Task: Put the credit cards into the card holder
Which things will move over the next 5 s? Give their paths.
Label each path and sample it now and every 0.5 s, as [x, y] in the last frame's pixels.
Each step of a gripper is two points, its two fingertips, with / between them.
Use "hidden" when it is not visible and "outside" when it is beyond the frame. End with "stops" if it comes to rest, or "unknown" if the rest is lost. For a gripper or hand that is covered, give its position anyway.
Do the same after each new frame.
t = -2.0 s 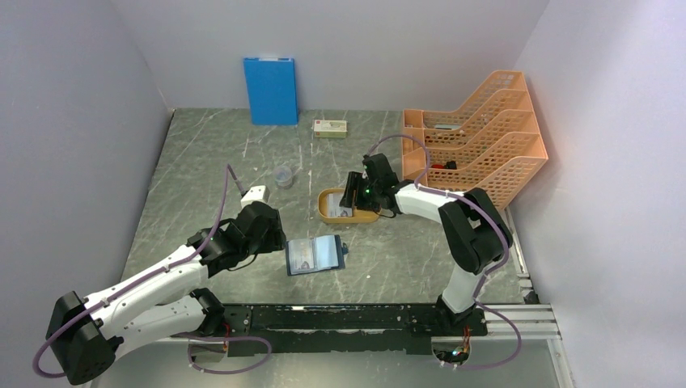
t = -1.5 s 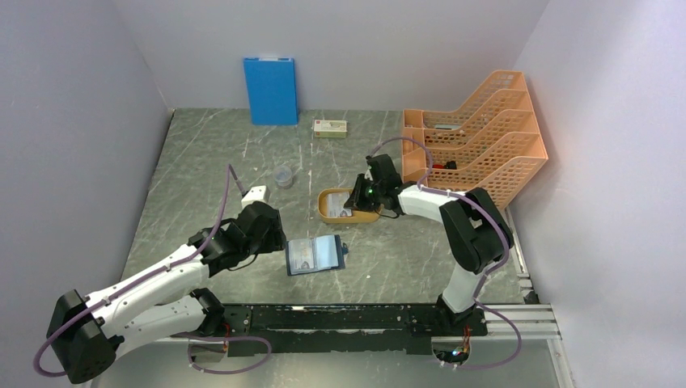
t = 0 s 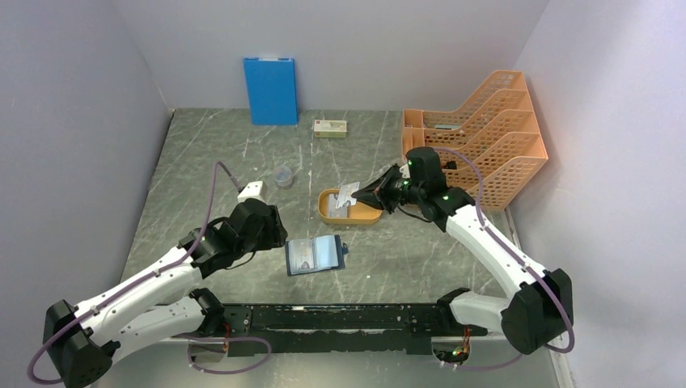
silver credit card: [346, 195] [352, 215] [360, 245] [361, 246] [361, 245] [349, 258] [349, 263] [345, 265] [339, 265] [327, 264] [317, 262]
robot's left gripper: [270, 234]/[286, 233] [300, 248]/[319, 250] [318, 247]/[336, 250] [316, 251]/[330, 254] [320, 251]/[321, 251] [320, 251]/[320, 251] [320, 250]/[320, 250] [320, 250]/[320, 250] [313, 254]/[313, 254] [304, 244]/[304, 244] [295, 249]/[295, 250]
robot's right gripper: [353, 196]/[353, 196] [357, 225]/[357, 225] [364, 250]/[364, 250] [366, 246]/[366, 246] [365, 245]/[365, 245] [353, 258]/[353, 258] [354, 262]/[354, 262] [351, 266]/[351, 266] [343, 264]/[343, 264] [328, 260]/[328, 260] [316, 265]/[316, 265]

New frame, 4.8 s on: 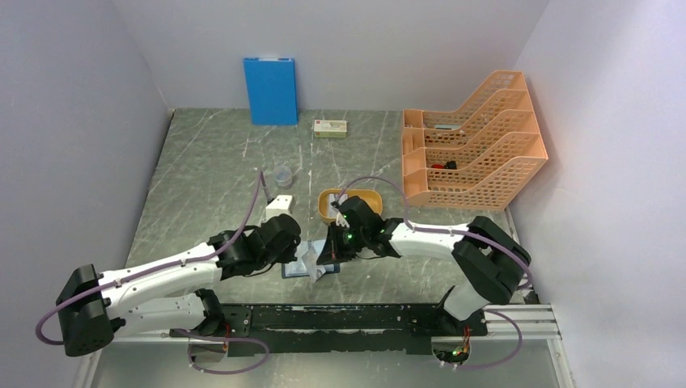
robot's left gripper: [295, 247]/[296, 248] [294, 251]/[295, 251] [272, 258]/[273, 258] [271, 264]/[271, 264] [271, 264]/[271, 264] [273, 266]/[273, 266] [276, 265]/[276, 265] stops

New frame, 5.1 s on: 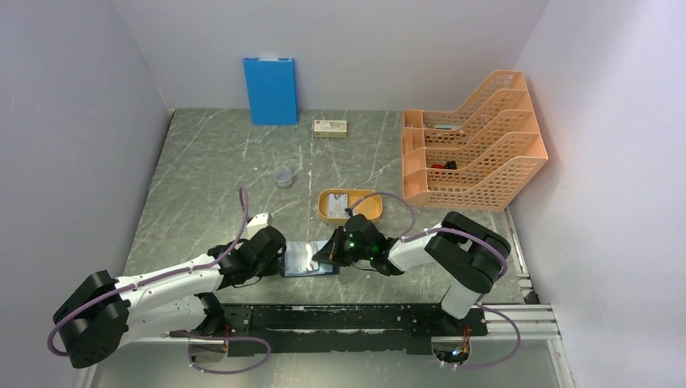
robot's left gripper: [279, 265]/[279, 265] [281, 264]/[281, 264] [282, 264]/[282, 264] [279, 267]/[279, 267] [273, 263]/[277, 262] [271, 261]/[275, 260] [280, 266]/[281, 266] [298, 264]/[299, 264] [290, 267]/[291, 266] [274, 256]/[277, 255] [268, 248]/[278, 246]
robot's right gripper: [314, 259]/[314, 259] [305, 262]/[310, 264] [298, 263]/[308, 266] [296, 260]/[314, 260] [331, 260]/[352, 258] [342, 265]/[349, 265] [350, 251]/[351, 251] [328, 253]/[328, 252] [307, 255]/[307, 255] [284, 261]/[299, 258] [305, 240]/[318, 237]

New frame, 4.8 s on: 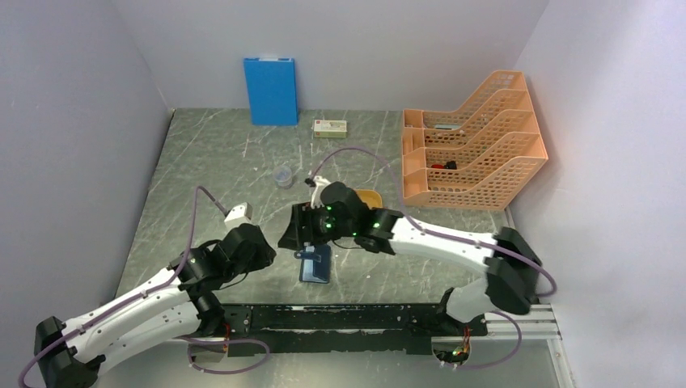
navy blue card holder: [315, 264] [316, 263] [314, 264] [313, 262] [312, 260] [312, 259] [314, 258] [314, 257] [313, 257] [313, 256] [320, 193]
robot's left gripper: [268, 254]/[275, 252] [273, 241]/[285, 240] [285, 247]/[298, 247] [292, 255]/[304, 256] [298, 257]/[302, 257] [299, 255]/[301, 255] [298, 255]/[300, 255] [298, 255]/[299, 255] [298, 254]/[300, 254] [293, 255]/[298, 254] [244, 194]/[270, 188]
robot's right gripper: [280, 244]/[296, 239] [331, 268]/[338, 266] [317, 267]/[322, 266] [313, 266]/[318, 265] [311, 267]/[319, 265] [320, 275]/[335, 276] [314, 270]/[327, 276] [307, 265]/[316, 271] [308, 264]/[313, 268] [310, 267]/[313, 269] [318, 204]/[323, 202]

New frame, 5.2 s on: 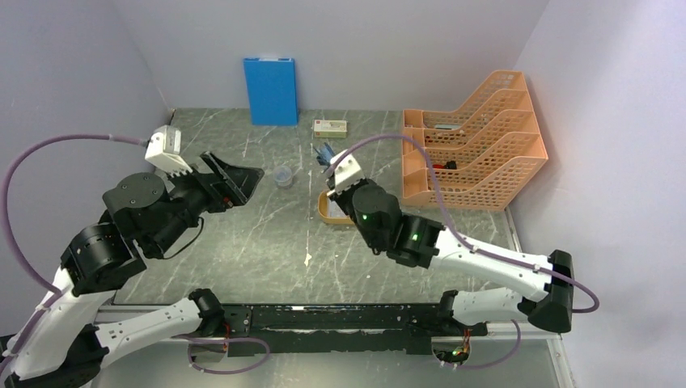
navy blue card holder: [325, 156] [336, 189] [336, 195] [326, 196] [300, 191] [293, 210] [302, 245] [303, 249] [301, 251] [304, 236] [309, 215]
robot's left gripper: [236, 175]/[263, 169] [290, 178]/[314, 180] [306, 194]/[329, 194] [325, 204]/[332, 203] [311, 200]/[314, 201] [284, 215]/[286, 219] [294, 246]/[293, 252] [296, 251]/[295, 257] [295, 252]/[294, 258] [282, 217]/[285, 254] [272, 195]/[278, 219]
robot's right gripper: [339, 177]/[344, 174] [347, 188]/[350, 185] [345, 193]/[348, 191] [343, 195]/[346, 193] [319, 215]/[339, 187] [332, 235]/[347, 192] [329, 279]/[328, 238] [312, 271]/[312, 240] [308, 258]/[308, 244] [304, 251]/[304, 246] [321, 209]/[320, 206]

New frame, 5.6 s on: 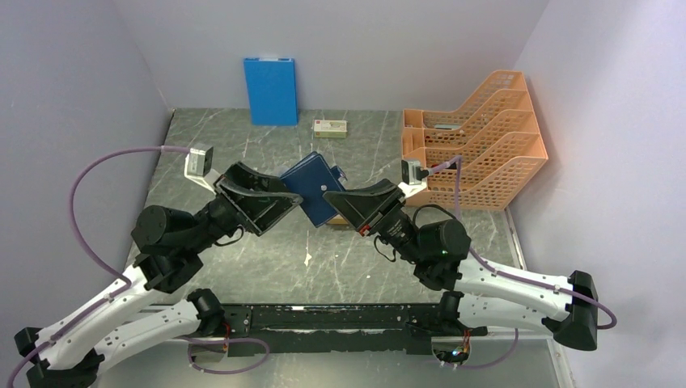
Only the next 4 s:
navy blue card holder: [314, 189] [315, 185] [315, 186] [302, 189] [286, 194] [286, 201] [285, 208] stops
robot's left gripper: [304, 181]/[303, 194] [318, 191]/[317, 196] [318, 191]/[317, 196] [316, 194]/[316, 195] [286, 201]/[287, 202] [287, 212]/[288, 213] [286, 214]/[287, 215] stops
robot's right gripper: [325, 191]/[324, 190] [326, 188]/[326, 187] [326, 188]/[326, 187] [324, 191]/[323, 190] [350, 198]/[358, 189] [316, 204]/[324, 197] [318, 202]/[322, 198] stops

